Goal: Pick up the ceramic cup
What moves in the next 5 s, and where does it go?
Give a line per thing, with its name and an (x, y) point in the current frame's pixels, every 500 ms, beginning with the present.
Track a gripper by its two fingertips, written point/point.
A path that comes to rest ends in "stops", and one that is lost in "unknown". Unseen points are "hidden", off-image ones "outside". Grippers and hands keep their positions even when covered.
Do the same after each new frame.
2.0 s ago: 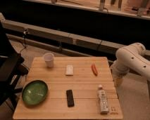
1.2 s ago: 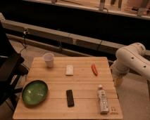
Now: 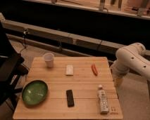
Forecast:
robot's right gripper: (116, 86)/(112, 69) (113, 82)/(107, 66) (113, 82)/(106, 65) (107, 79)/(99, 64) (105, 78)/(96, 63) (99, 76)/(88, 62) (92, 75)/(81, 61) (88, 73)/(75, 60) (82, 71)/(70, 59) (78, 70)/(65, 59) (74, 69)/(61, 58)

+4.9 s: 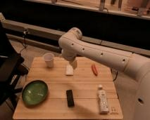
robot's right gripper: (75, 69)/(62, 58) (72, 68)/(59, 58) (70, 67)/(58, 58) (69, 67)/(57, 57) (68, 67)/(56, 58) (67, 66)/(55, 57) (66, 66)/(54, 58) (64, 66)/(52, 58) (63, 65)/(51, 58) (62, 65)/(50, 59) (62, 65)/(49, 59)

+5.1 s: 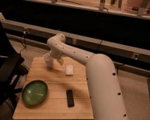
white cup: (49, 60) (49, 60) (49, 60) (49, 60) (49, 60) (49, 60) (50, 60) (49, 59) (49, 57) (49, 55) (49, 53)
robot's right gripper: (62, 65)/(49, 59) (61, 65)/(49, 59) (61, 66)/(48, 60) (61, 66)/(48, 60) (60, 66)/(48, 60) (58, 65)/(51, 62) (56, 63)/(53, 62) (54, 61)/(53, 60) (55, 58)/(53, 57) (55, 56)/(53, 56) (55, 55)/(54, 55)

